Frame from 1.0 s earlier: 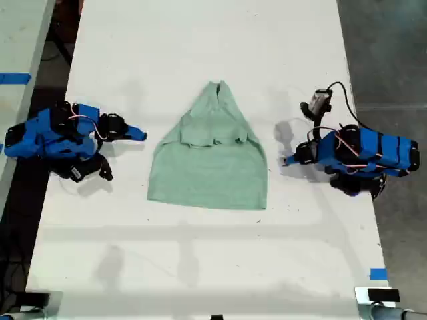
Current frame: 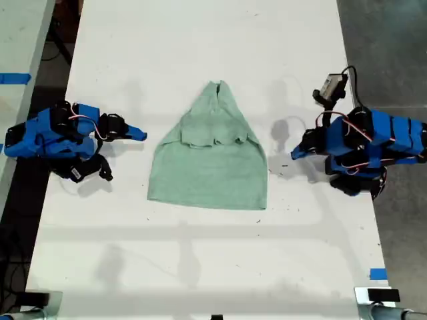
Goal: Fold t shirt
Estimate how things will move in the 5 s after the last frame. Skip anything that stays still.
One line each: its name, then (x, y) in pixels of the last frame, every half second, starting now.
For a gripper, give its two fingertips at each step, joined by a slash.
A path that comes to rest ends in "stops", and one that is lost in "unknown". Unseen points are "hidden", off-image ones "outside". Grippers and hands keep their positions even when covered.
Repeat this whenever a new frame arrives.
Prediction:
robot's right gripper: (294, 157)/(294, 157) (275, 167)/(264, 167) (272, 174)/(263, 174) (272, 174)/(271, 174) (262, 164)/(261, 164) (231, 168)/(230, 168) (223, 172)/(221, 173) (227, 170)/(222, 171) (270, 154)/(266, 155) (289, 165)/(288, 165) (288, 166)/(287, 166)

